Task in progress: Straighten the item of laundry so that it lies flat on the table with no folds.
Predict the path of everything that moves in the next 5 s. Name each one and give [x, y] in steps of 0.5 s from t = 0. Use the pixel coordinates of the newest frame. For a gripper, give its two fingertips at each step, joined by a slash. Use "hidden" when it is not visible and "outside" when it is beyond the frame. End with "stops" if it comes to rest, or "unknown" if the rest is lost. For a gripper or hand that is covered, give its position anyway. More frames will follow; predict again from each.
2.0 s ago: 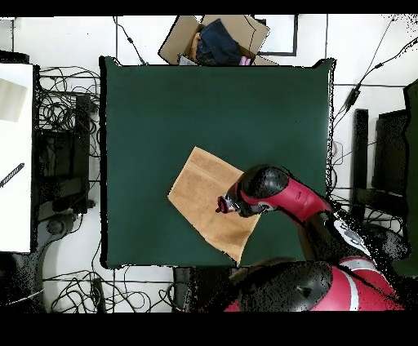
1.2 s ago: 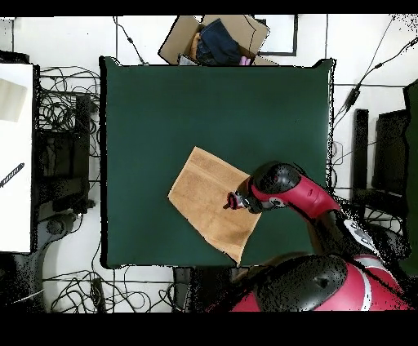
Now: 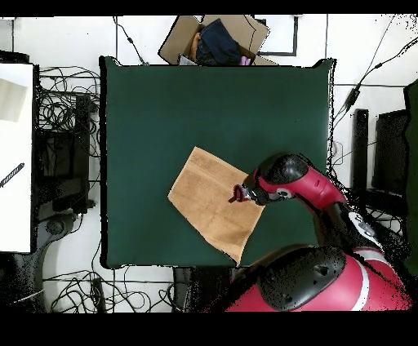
gripper: [232, 201]/[242, 198] [237, 196]/[246, 193] [241, 192]/[250, 189] [246, 187]/[255, 184] [251, 181]/[260, 179] [253, 178]/[262, 176] [254, 179]/[263, 177] [258, 183]/[267, 180] [260, 183]/[269, 181] stops

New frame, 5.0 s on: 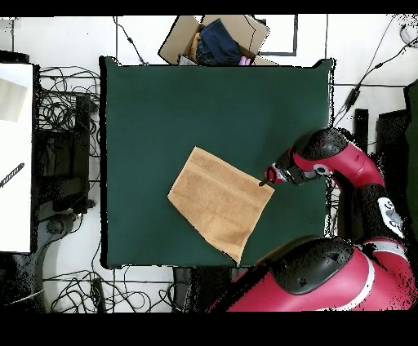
gripper: [263, 185]/[272, 182] [264, 188]/[273, 185] [266, 188]/[275, 186] [265, 191]/[274, 188] [264, 192]/[273, 190] [263, 193]/[272, 191] [262, 194]/[271, 192] stops

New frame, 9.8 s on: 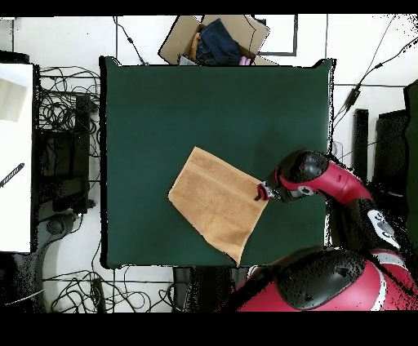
gripper: [258, 199]/[267, 196] [255, 202]/[265, 198] [255, 203]/[264, 199] [255, 203]/[264, 199] [255, 203]/[264, 199] [255, 203]/[264, 199] [255, 203]/[264, 199] [257, 201]/[262, 200] [258, 200]/[258, 200] stops

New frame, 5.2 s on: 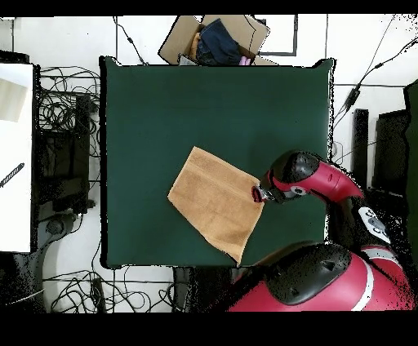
gripper: [257, 200]/[257, 200] [258, 200]/[258, 200] [258, 200]/[258, 200] [259, 200]/[259, 200] [260, 200]/[260, 200] [261, 200]/[261, 200] [266, 200]/[266, 200] stops

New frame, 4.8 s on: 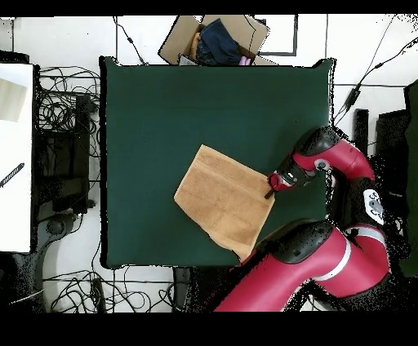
tan towel: [227, 199] [227, 199] [228, 199] [228, 199] [229, 198] [230, 198] [232, 197] [234, 196] [236, 196] [238, 195] [240, 194]
gripper: [268, 197]/[268, 197] [268, 197]/[268, 197] [269, 197]/[269, 197] [270, 196]/[270, 196] [270, 195]/[270, 195] [272, 195]/[272, 195] [274, 193]/[274, 193] [276, 192]/[276, 192] [278, 190]/[278, 190] [280, 189]/[280, 189] [281, 188]/[281, 188]

